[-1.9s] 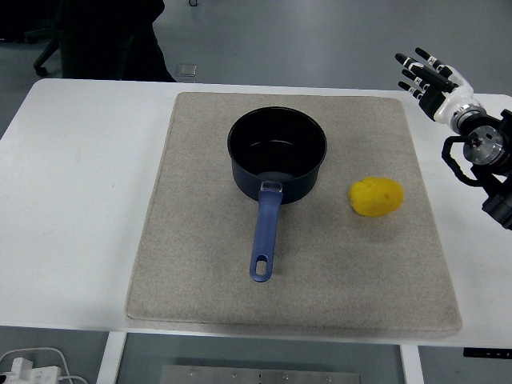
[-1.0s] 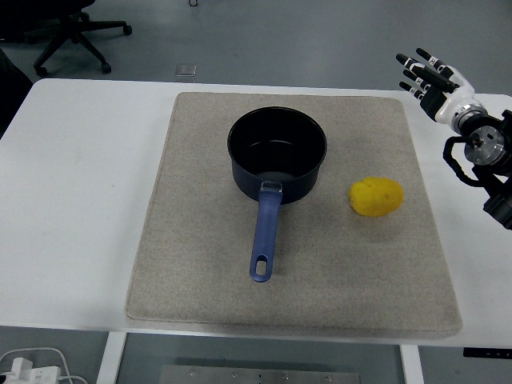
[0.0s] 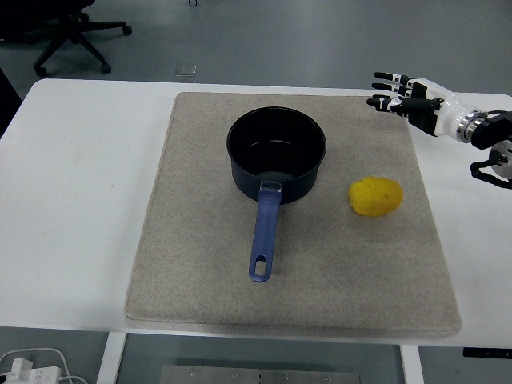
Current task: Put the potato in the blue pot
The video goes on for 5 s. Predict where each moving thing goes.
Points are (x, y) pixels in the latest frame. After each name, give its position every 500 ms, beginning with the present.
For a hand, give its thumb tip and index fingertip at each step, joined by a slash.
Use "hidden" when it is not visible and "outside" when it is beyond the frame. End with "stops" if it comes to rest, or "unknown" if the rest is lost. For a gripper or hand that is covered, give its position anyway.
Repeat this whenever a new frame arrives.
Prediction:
yellow potato: (376, 197) (376, 197) (376, 197) (376, 197) (376, 197) (376, 197) (376, 197) (376, 197) (376, 197) (379, 188) (368, 132)
black and white robot hand: (368, 102)/(375, 74) (406, 116)/(406, 83) (422, 145)/(408, 102) (400, 173)/(382, 123) (382, 198)/(362, 145) (370, 214)/(350, 162) (367, 217)/(348, 165) (376, 219)/(358, 168) (369, 215)/(353, 174) (370, 205)/(357, 171) (360, 149)/(346, 114)

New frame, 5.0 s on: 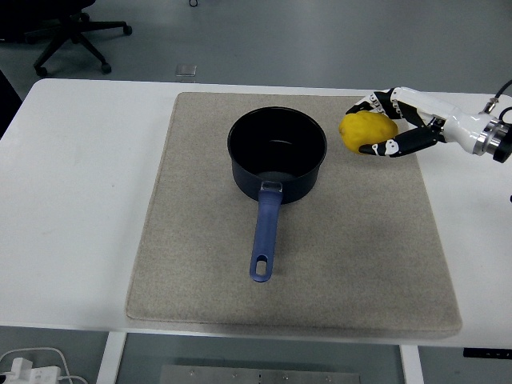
yellow potato: (368, 132) (299, 116) (269, 119) (263, 135) (262, 140) (265, 137) (265, 142) (260, 149) stops
black and white robot hand: (360, 149)/(346, 114) (291, 132)/(278, 96) (259, 134)/(248, 99) (254, 150)/(243, 116) (254, 155)/(243, 119) (257, 152)/(246, 109) (259, 149)/(248, 98) (267, 141)/(256, 84) (301, 108)/(301, 60) (349, 80)/(362, 53) (391, 75)/(402, 63)

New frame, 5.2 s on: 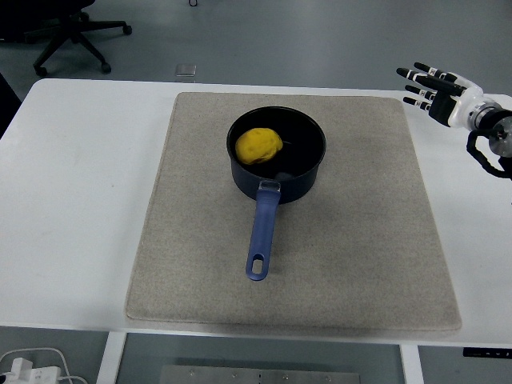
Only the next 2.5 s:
black and white robot hand: (408, 75)/(414, 65) (421, 69)/(427, 63) (422, 63)/(430, 59) (421, 61)/(429, 57) (416, 62)/(423, 55) (409, 64)/(416, 56)

